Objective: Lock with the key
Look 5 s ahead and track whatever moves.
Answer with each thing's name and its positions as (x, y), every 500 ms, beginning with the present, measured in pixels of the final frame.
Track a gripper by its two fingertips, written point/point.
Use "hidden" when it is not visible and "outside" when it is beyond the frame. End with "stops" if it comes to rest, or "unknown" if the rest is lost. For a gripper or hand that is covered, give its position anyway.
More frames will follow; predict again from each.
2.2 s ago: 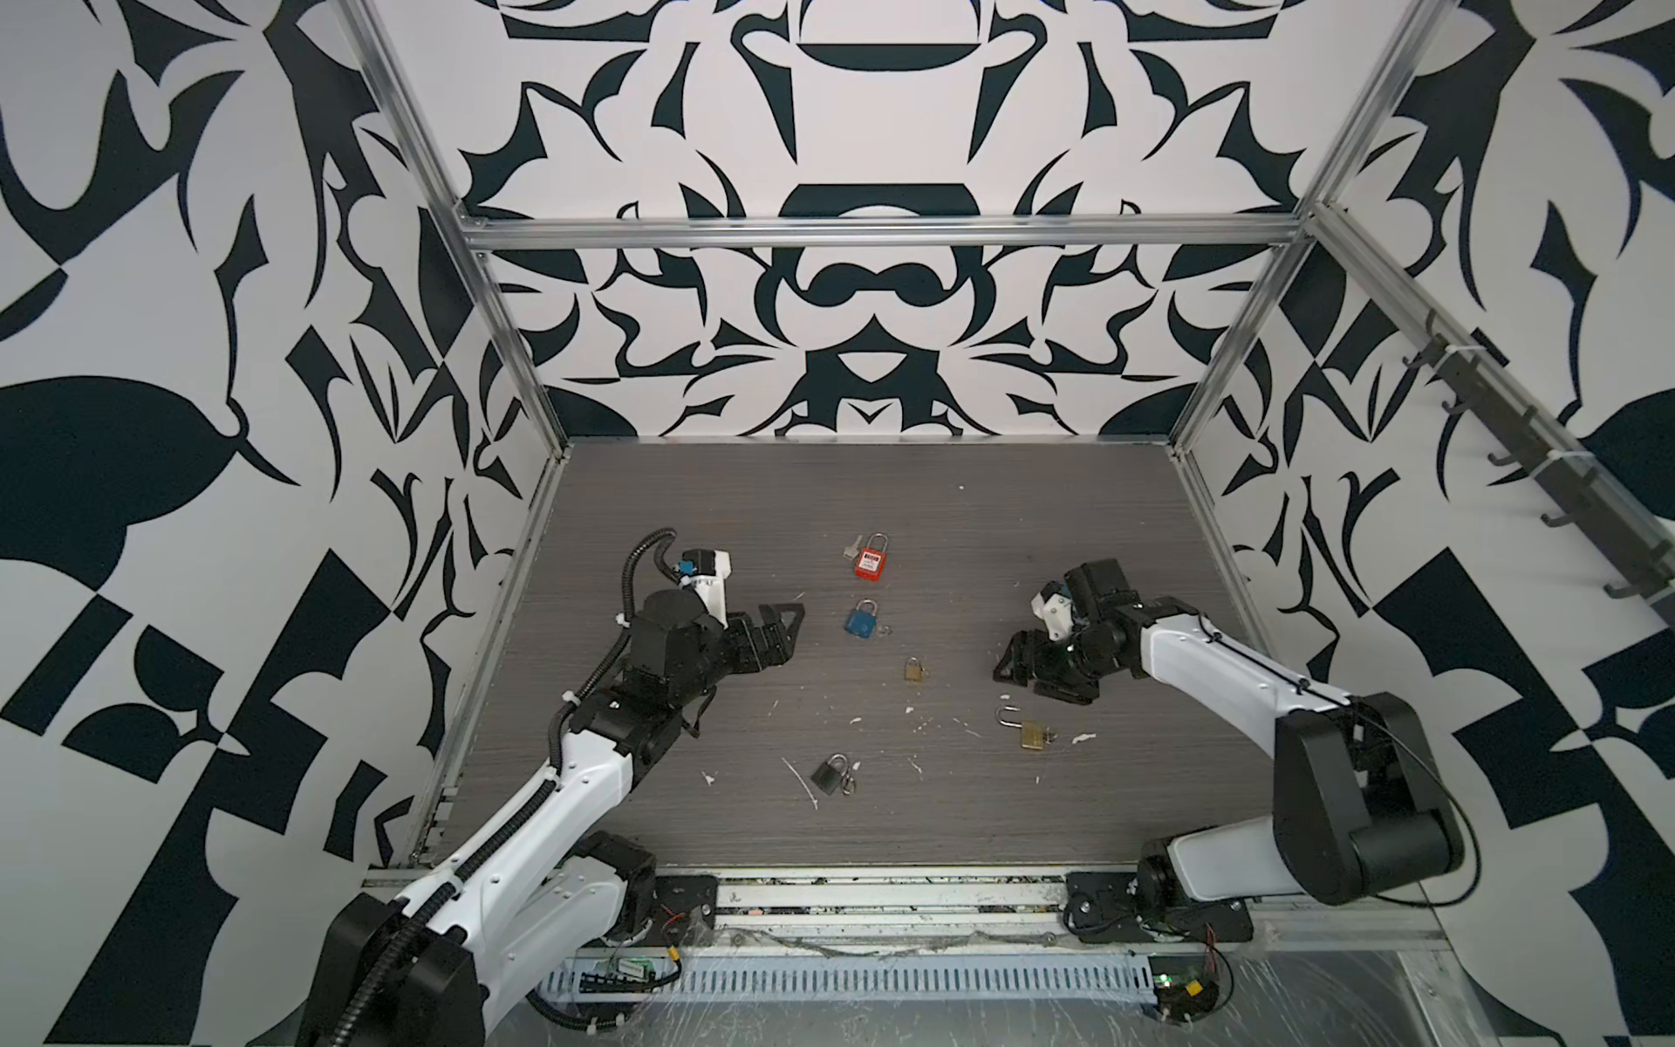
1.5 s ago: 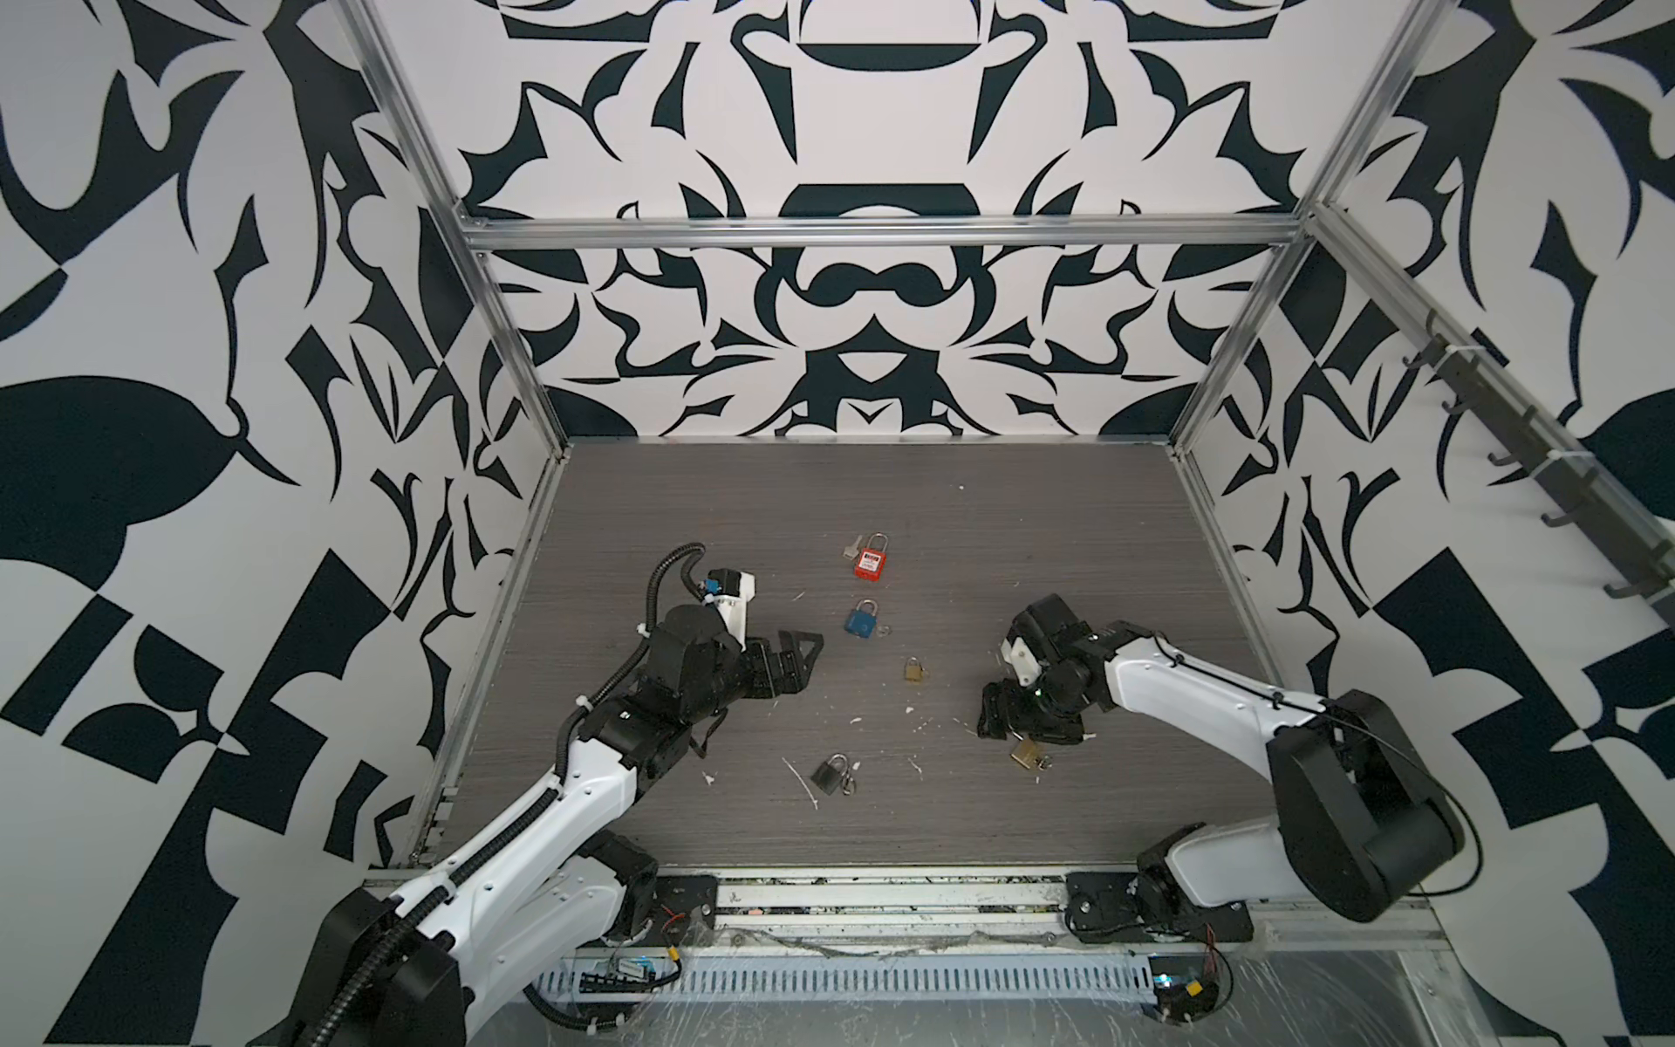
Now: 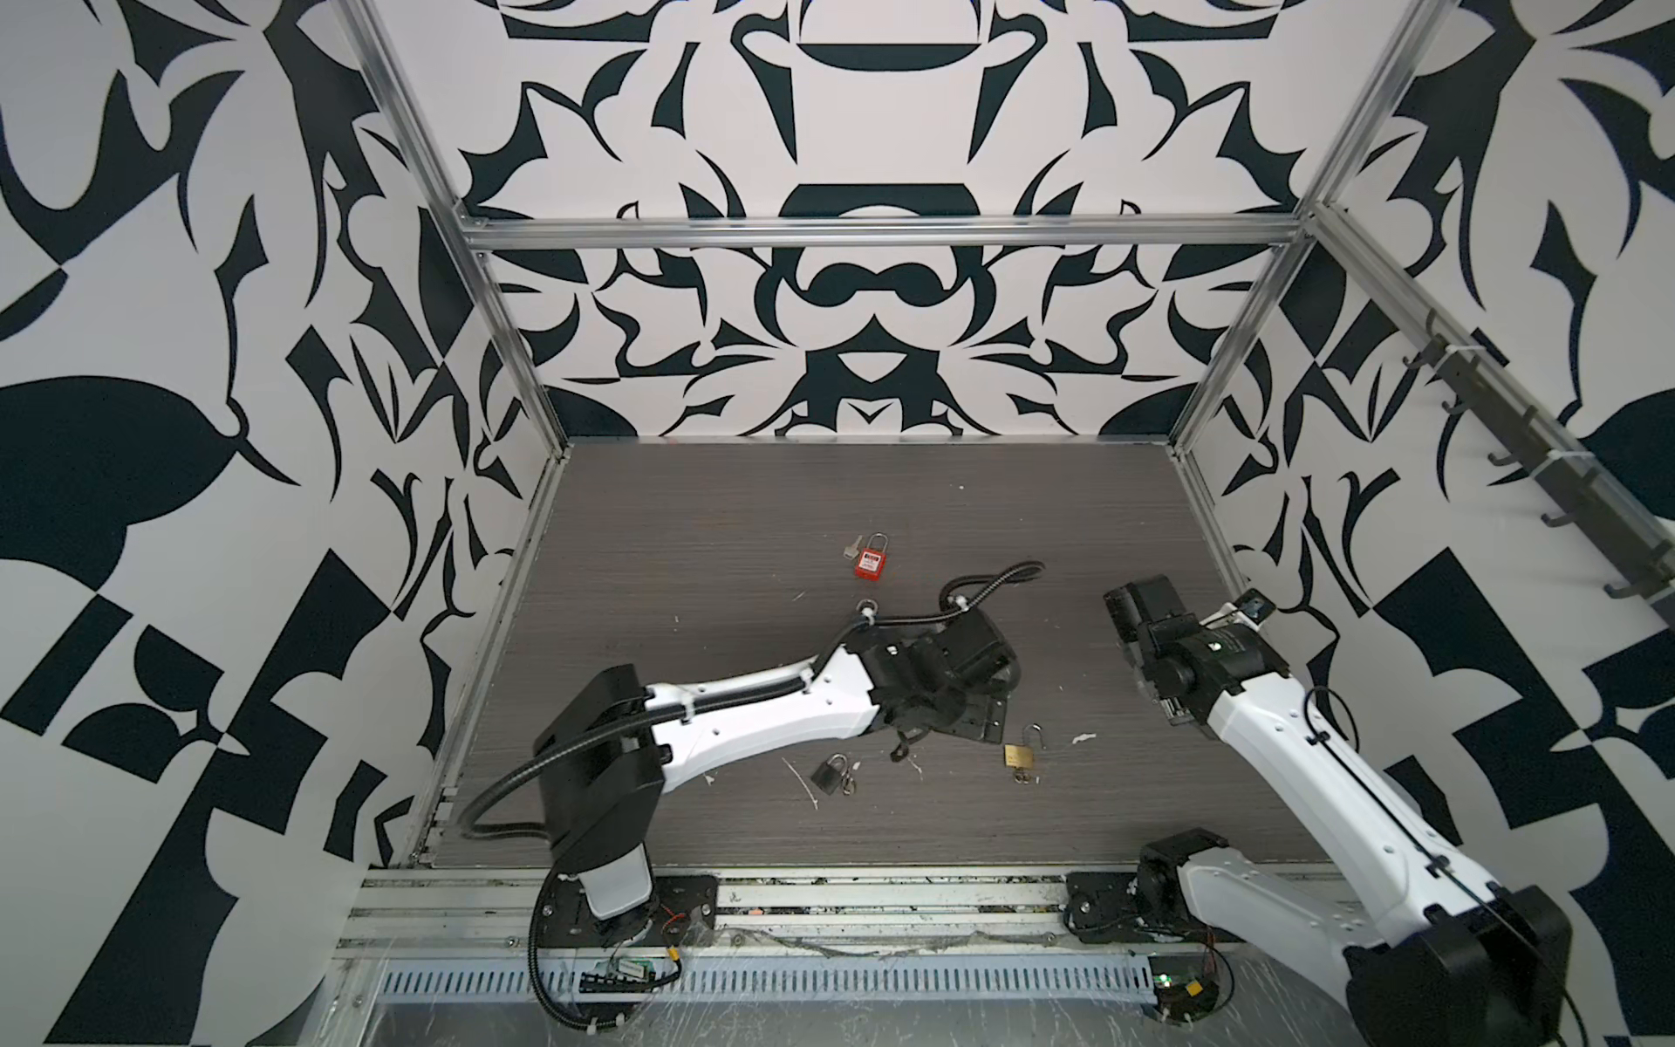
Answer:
large brass padlock: (1018, 754) (1018, 754) (1018, 754) (1012, 754) (985, 753) (957, 751) (955, 751) (947, 754) hidden hidden hidden
robot's left gripper: (932, 700)/(997, 713) (986, 719)/(1038, 721) (987, 747)/(1033, 749) (992, 758)/(1033, 758) (962, 742)/(996, 744) (933, 748)/(968, 751) (939, 748)/(966, 750) (922, 756)/(960, 759) (933, 760)/(957, 762) (936, 738)/(960, 745) (925, 642)/(940, 657)
robot's right gripper: (1159, 640)/(1223, 699) (1210, 645)/(1265, 720) (1210, 651)/(1264, 727) (1210, 654)/(1262, 729) (1214, 653)/(1263, 729) (1207, 645)/(1252, 720) (1203, 647)/(1249, 722) (1200, 643)/(1247, 717) (1201, 643)/(1247, 717) (1161, 594)/(1216, 657) (1035, 550)/(1088, 573)

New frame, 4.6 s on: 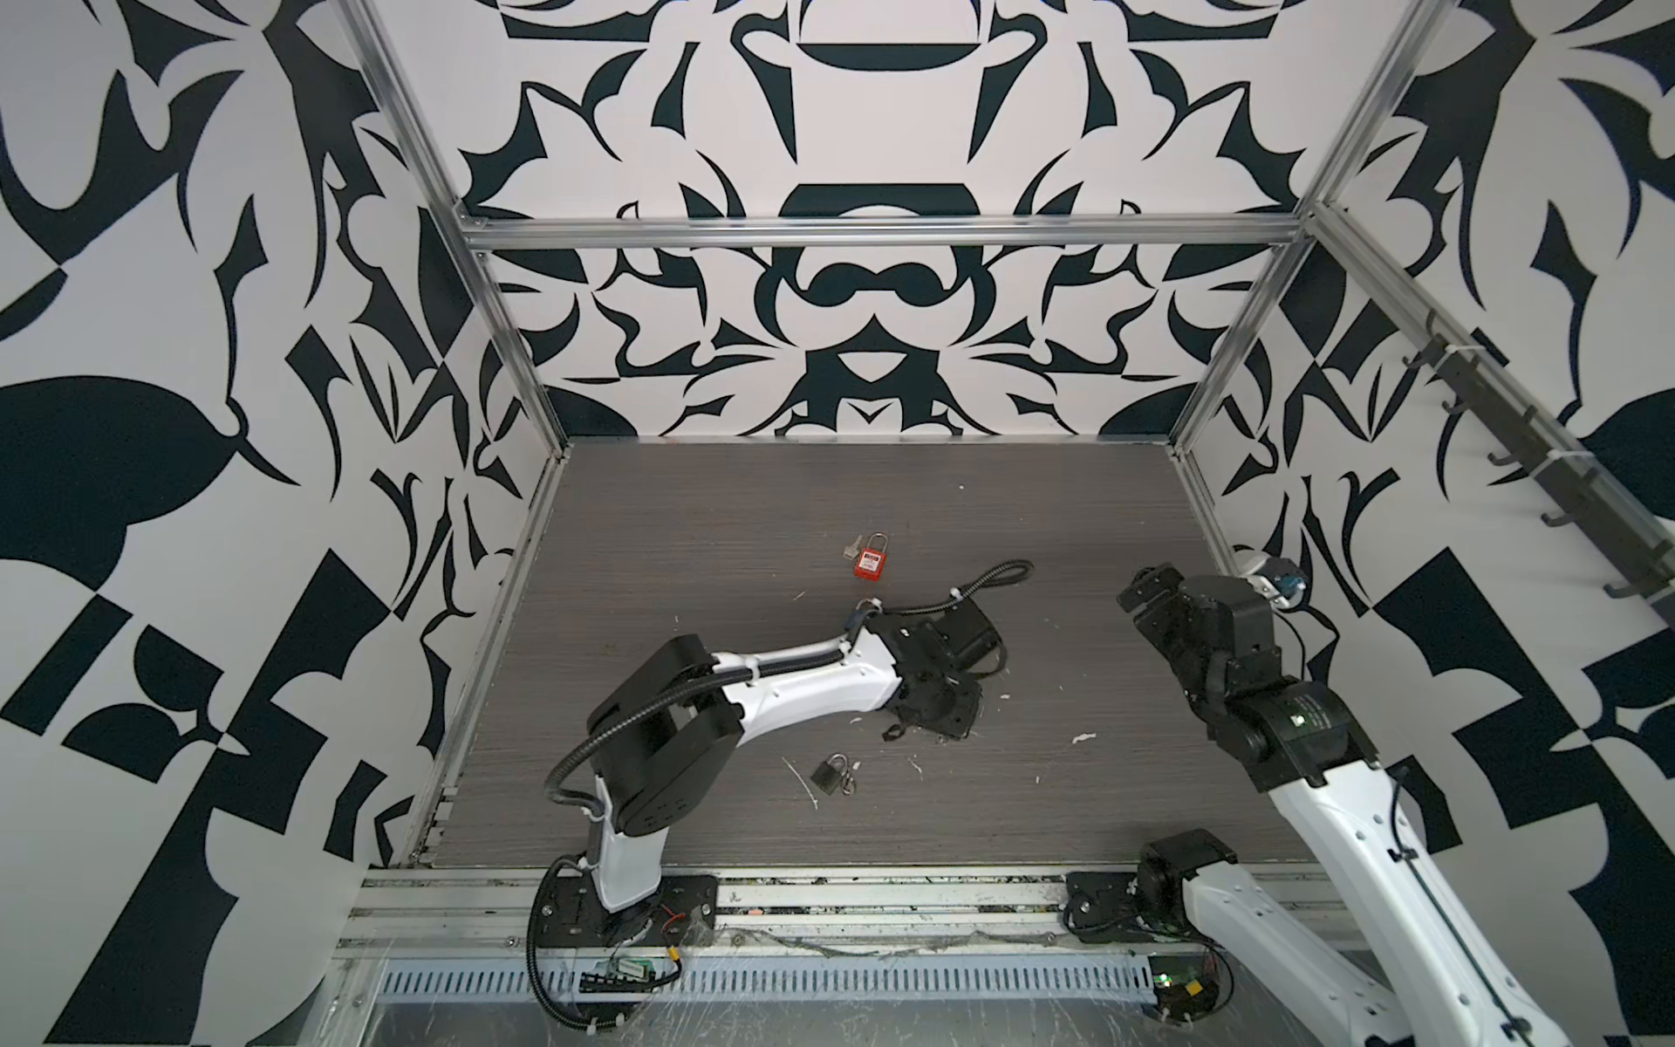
robot's left gripper: (938, 713)/(962, 721) (930, 647)/(942, 666) (931, 666)/(936, 691) (935, 660)/(940, 685) (935, 664)/(940, 689) (936, 670)/(939, 695) (933, 656)/(938, 680) stops
robot's right gripper: (1141, 574)/(1197, 631) (1014, 565)/(1060, 579) (979, 639)/(1006, 631) (952, 700)/(978, 685) (957, 686)/(982, 675) (956, 663)/(987, 655) (958, 653)/(981, 653) (951, 648)/(967, 649) (947, 646)/(956, 647) stops

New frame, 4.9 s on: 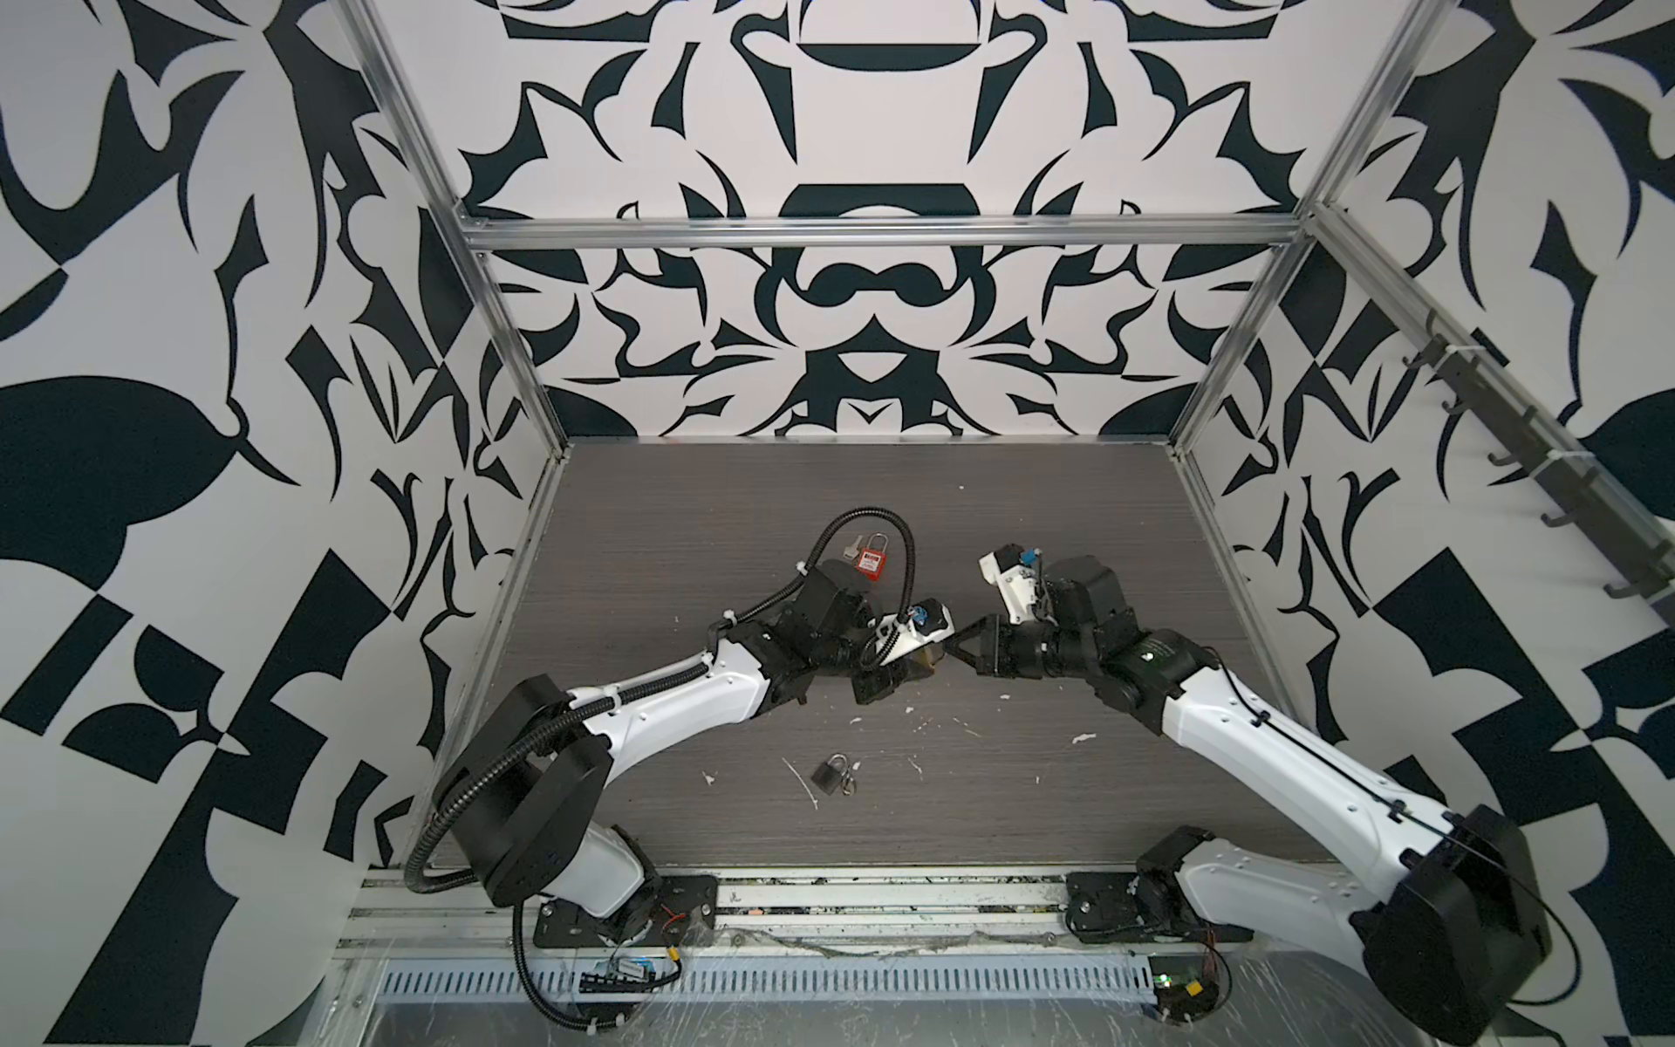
large brass padlock: (919, 660) (916, 657) (913, 657) (908, 650) (906, 643) (916, 635) (904, 617) (892, 602) stops
robot's left gripper: (925, 647)/(931, 672) (921, 648)/(928, 672) (918, 643)/(927, 666) (919, 633)/(928, 656) (912, 626)/(922, 649) (924, 612)/(935, 635) (905, 620)/(920, 639) (883, 585)/(900, 581) (905, 602)/(911, 590) stops
robot's right gripper: (944, 645)/(946, 645) (939, 644)/(940, 645) (936, 641)/(938, 641) (935, 635)/(937, 635) (926, 632)/(927, 632) (936, 618)/(945, 619) (978, 563)/(999, 561) (979, 603)/(996, 597) (939, 617)/(951, 613) (931, 617)/(941, 613) (925, 611)/(932, 607)

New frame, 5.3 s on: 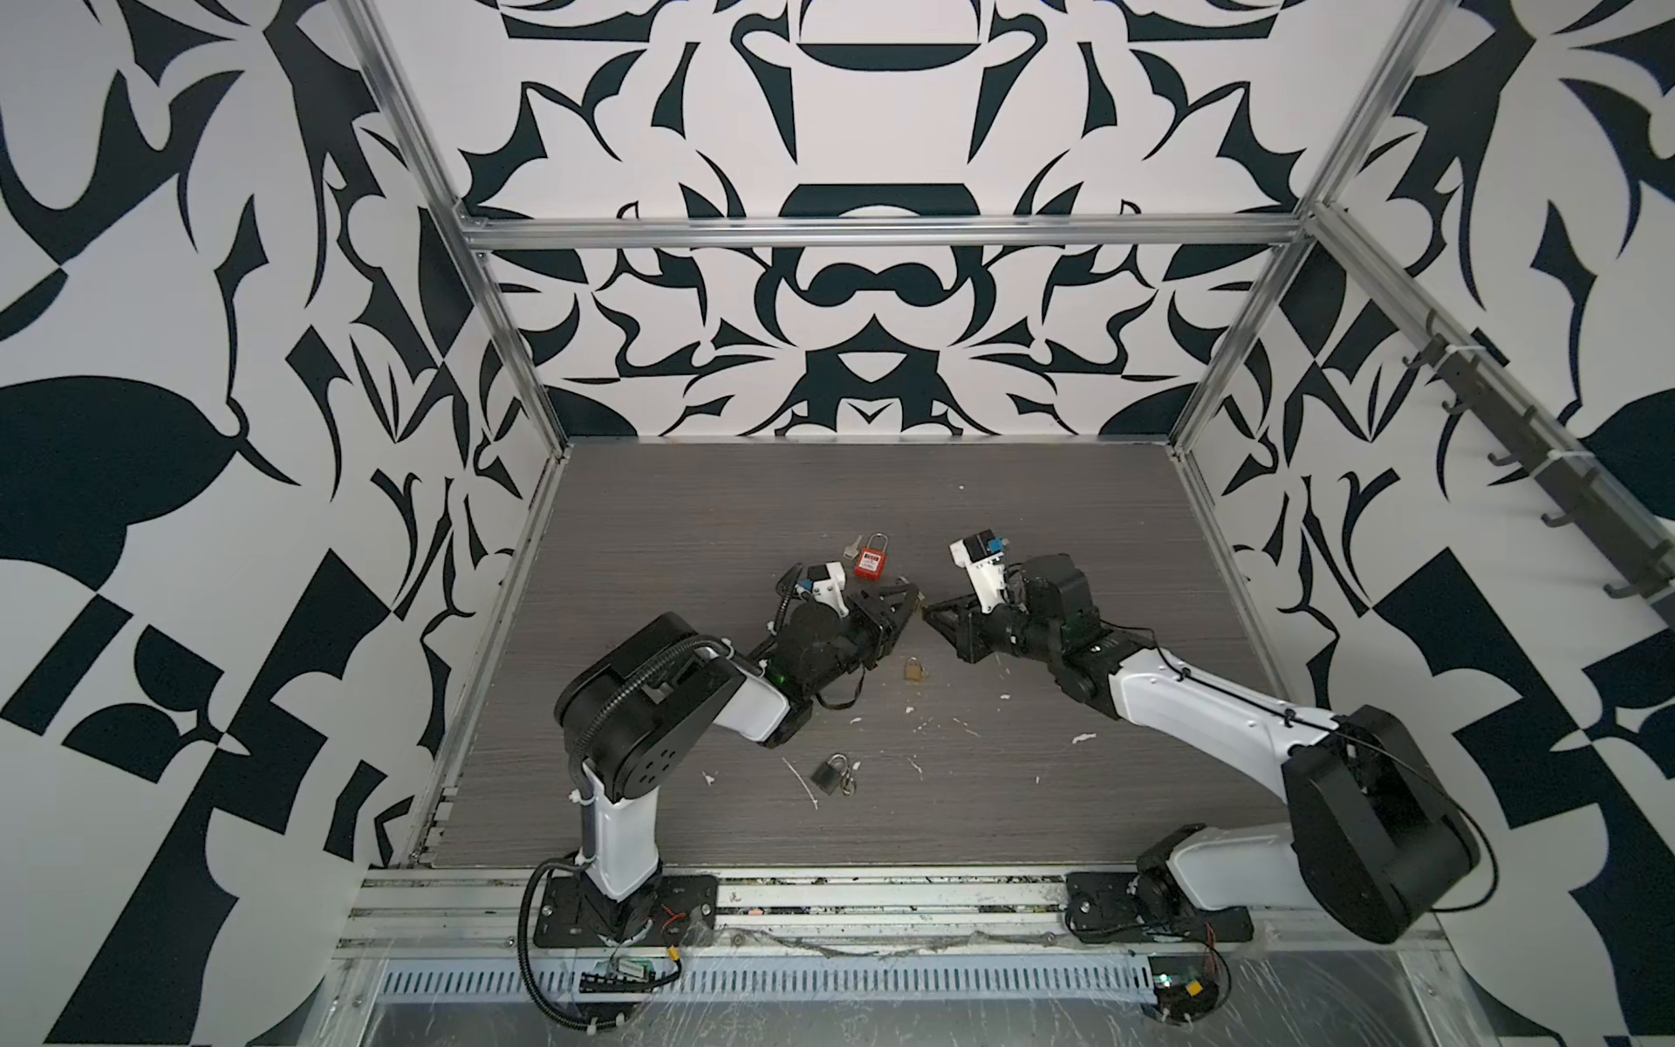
large brass padlock: (900, 602) (900, 602) (893, 592) (887, 582) (885, 581) (885, 584) (885, 584) (885, 584) (885, 586) (862, 566) hidden
robot's left gripper: (911, 602)/(915, 588) (910, 602)/(914, 588) (908, 601)/(912, 587) (885, 572)/(890, 558) (890, 585)/(898, 571) (892, 589)/(900, 576) (892, 592)/(900, 578) (892, 592)/(900, 578) (890, 592)/(899, 578) (854, 552)/(864, 538) (875, 558)/(895, 551)
robot's right gripper: (924, 613)/(929, 611) (923, 616)/(924, 616) (923, 616)/(924, 616) (940, 646)/(945, 642) (915, 605)/(930, 599) (906, 605)/(916, 601) (905, 603)/(911, 601) (905, 603)/(906, 602) (907, 607)/(908, 607) (927, 671)/(928, 671) (914, 597)/(923, 594)

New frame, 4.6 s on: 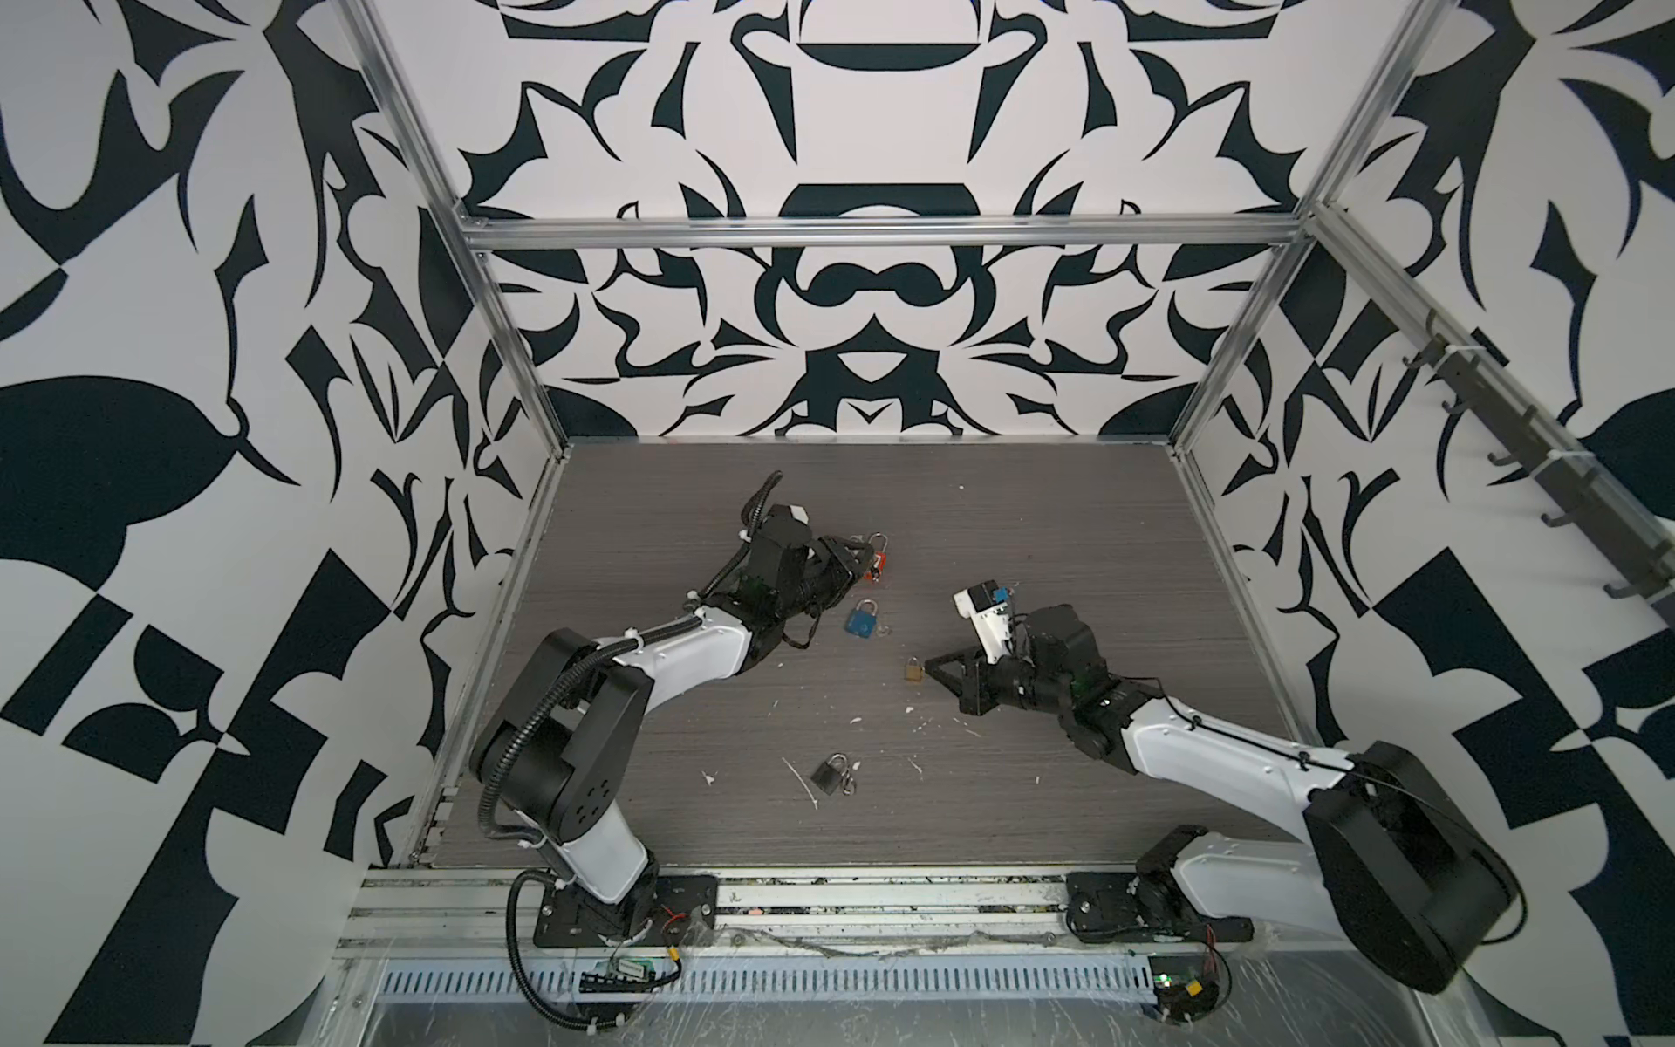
large brass padlock: (856, 560) hidden hidden hidden hidden hidden hidden hidden hidden hidden (976, 743)
robot's left gripper: (861, 563)/(872, 550) (863, 569)/(883, 562) (858, 578)/(879, 570) (858, 579)/(879, 571) (858, 578)/(879, 571) (854, 578)/(875, 570) (840, 585)/(860, 575) (812, 563)/(833, 553) (926, 697)/(950, 702) (956, 734)/(979, 741) (965, 737)/(987, 744)
robot's right gripper: (927, 665)/(928, 665) (912, 594)/(920, 592) (892, 592)/(901, 591) (880, 591)/(886, 590) (871, 590)/(874, 590) (869, 591)/(869, 591) (864, 614)/(865, 614) (887, 643)/(888, 643) (1017, 655)/(1018, 655) (1044, 710)/(1045, 711) (1042, 722)/(1044, 723)

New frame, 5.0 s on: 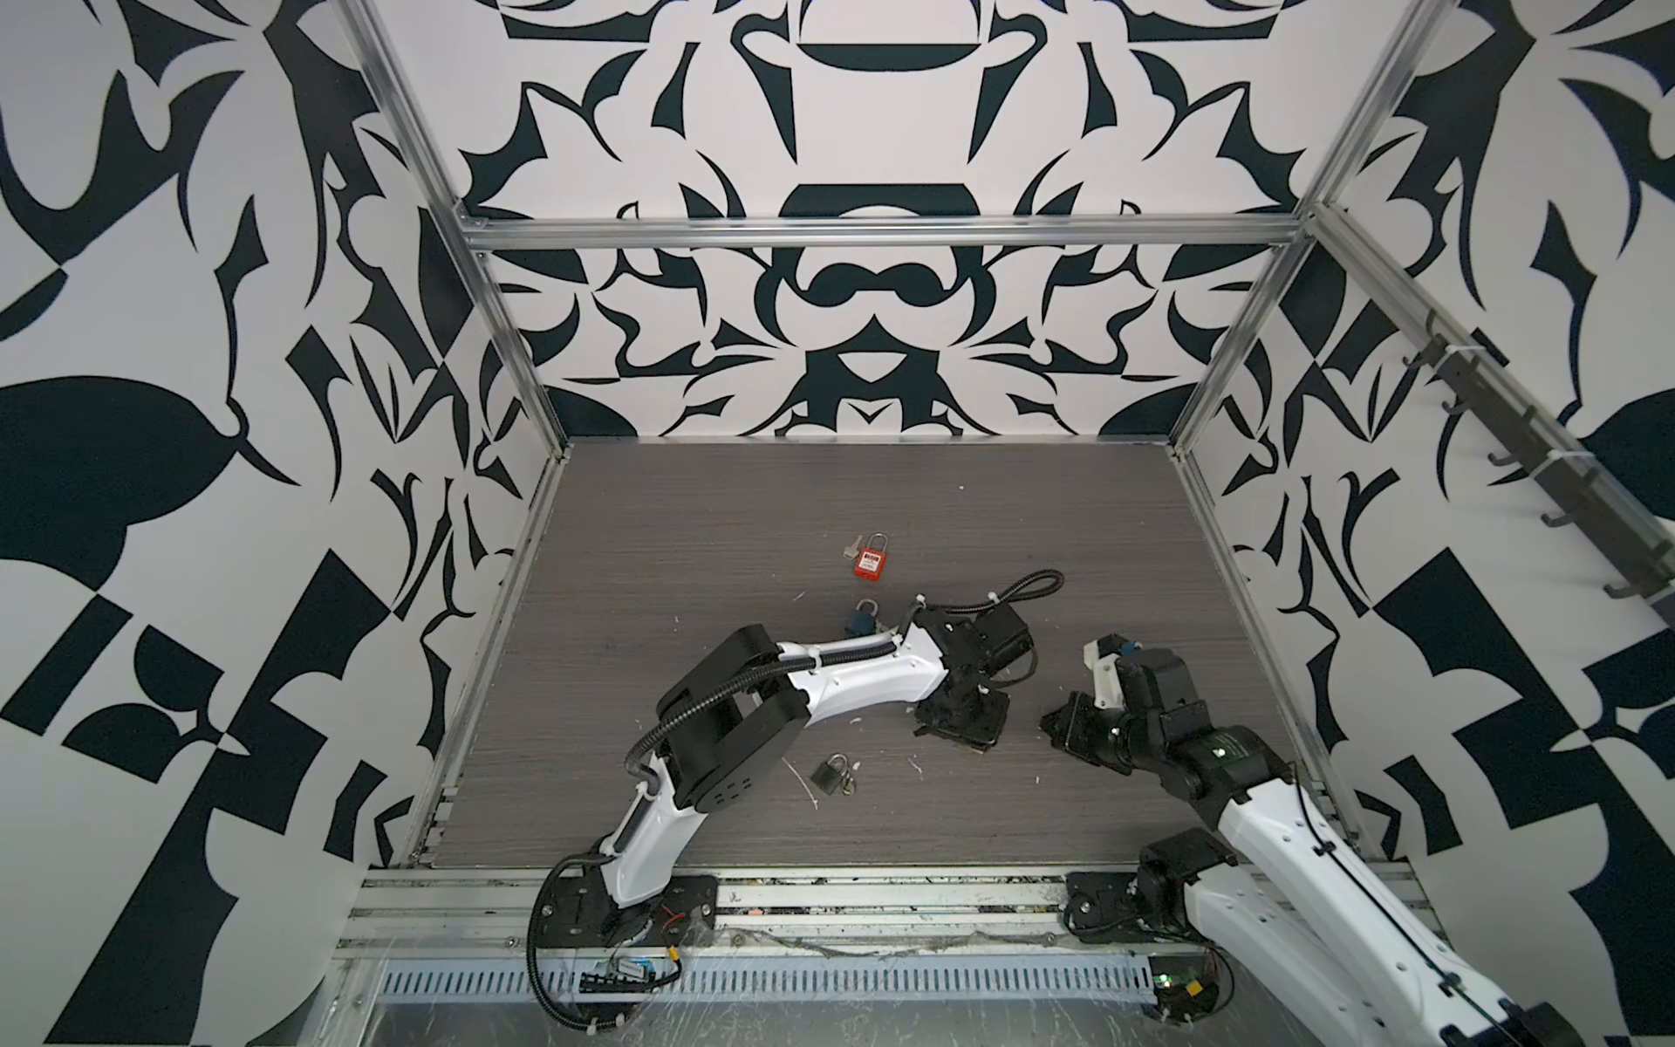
robot's left gripper: (965, 737)/(987, 744) (959, 737)/(993, 750) (896, 615)/(944, 622) (847, 583)/(901, 590) (848, 582)/(902, 589) (846, 582)/(900, 588) (741, 518)/(807, 516) (528, 621)/(599, 581) (544, 665)/(606, 622) (621, 613)/(685, 603) (642, 585)/(704, 586)
robot's right gripper: (1042, 722)/(1044, 723) (1036, 721)/(1037, 722) (1029, 743)/(1030, 743) (1012, 765)/(1013, 766) (995, 754)/(996, 755) (998, 742)/(1013, 749) (1002, 587)/(1050, 594) (1062, 553)/(1132, 551) (1087, 615)/(1154, 624) (1076, 603)/(1144, 611) (1061, 592)/(1127, 594)

